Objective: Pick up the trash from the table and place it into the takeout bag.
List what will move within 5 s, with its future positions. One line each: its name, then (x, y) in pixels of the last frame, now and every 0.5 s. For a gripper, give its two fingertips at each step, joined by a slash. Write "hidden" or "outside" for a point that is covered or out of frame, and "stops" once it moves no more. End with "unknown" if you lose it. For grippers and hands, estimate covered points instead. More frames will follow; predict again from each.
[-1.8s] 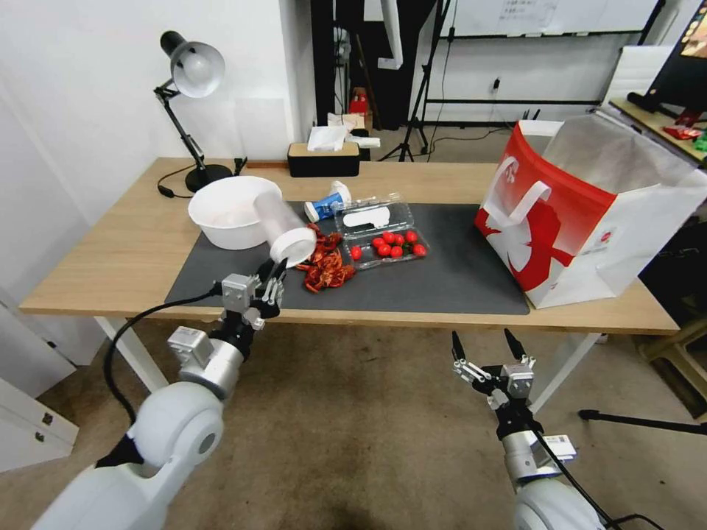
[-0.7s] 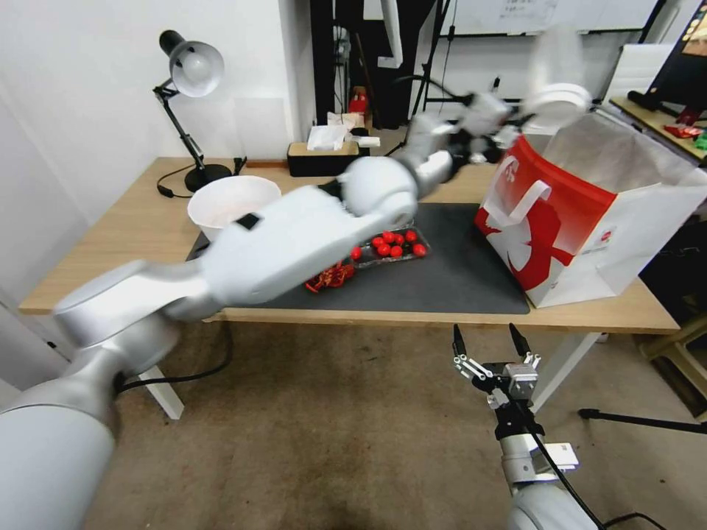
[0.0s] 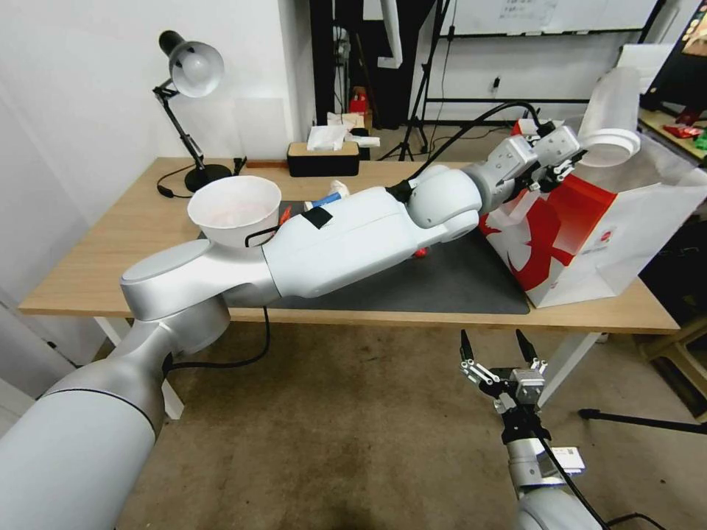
robot's left gripper: (575, 142)/(583, 152) (551, 124)/(585, 160) (425, 115)/(473, 145) (291, 188)/(340, 207) (200, 281)/(254, 288) (185, 325)/(238, 325) (187, 327)/(240, 328) (197, 248)/(250, 256) (264, 153)/(306, 173) (312, 155)/(341, 182) (303, 168)/(324, 199)

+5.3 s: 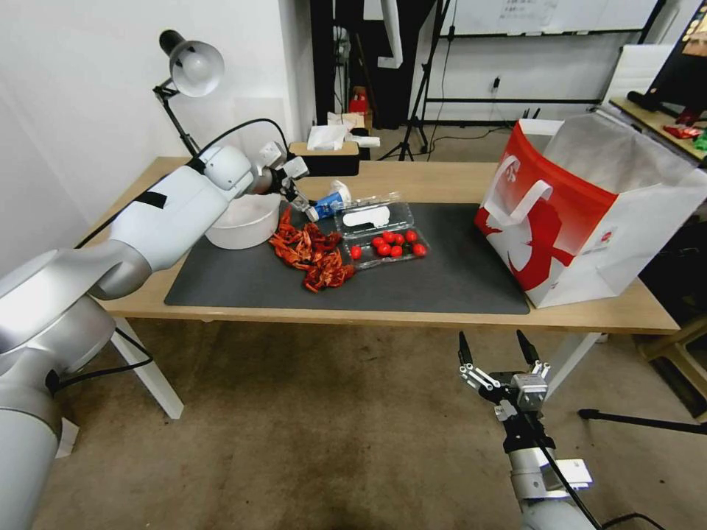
blue paper cup with white lid: (329, 203) (329, 203) (329, 202) (328, 200) (338, 179) (484, 110) (588, 116) (600, 143) (597, 156) hidden hidden
robot's left gripper: (296, 173)/(316, 203) (297, 182)/(315, 212) (305, 189)/(318, 213) (313, 202)/(317, 209) (327, 187)/(328, 188) (483, 97)/(484, 99) (583, 132)/(584, 133) (575, 157)/(575, 159) (569, 150)/(576, 168) (522, 111)/(551, 148) (359, 138)/(399, 165)
robot's right gripper: (516, 332)/(461, 334) (518, 334)/(463, 336) (519, 336)/(464, 339) (521, 338)/(467, 340) (522, 335)/(468, 337) (522, 336)/(467, 337) (528, 341)/(473, 340) (527, 342)/(473, 341) (525, 342)/(472, 341) stops

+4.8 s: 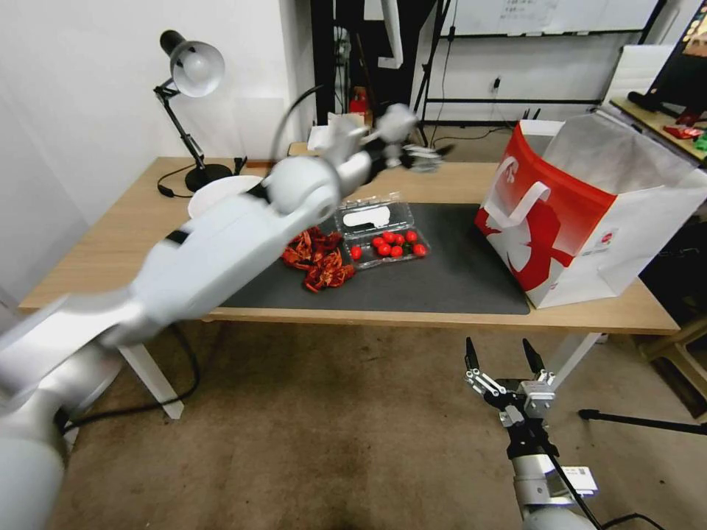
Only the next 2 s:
robot's left gripper: (420, 112)/(460, 144) (299, 175)/(343, 198) (221, 260)/(273, 268) (208, 330)/(262, 332) (213, 335)/(265, 336)
robot's right gripper: (521, 341)/(468, 340) (521, 334)/(466, 334) (518, 327)/(463, 328) (508, 328)/(456, 329) (495, 335)/(446, 338)

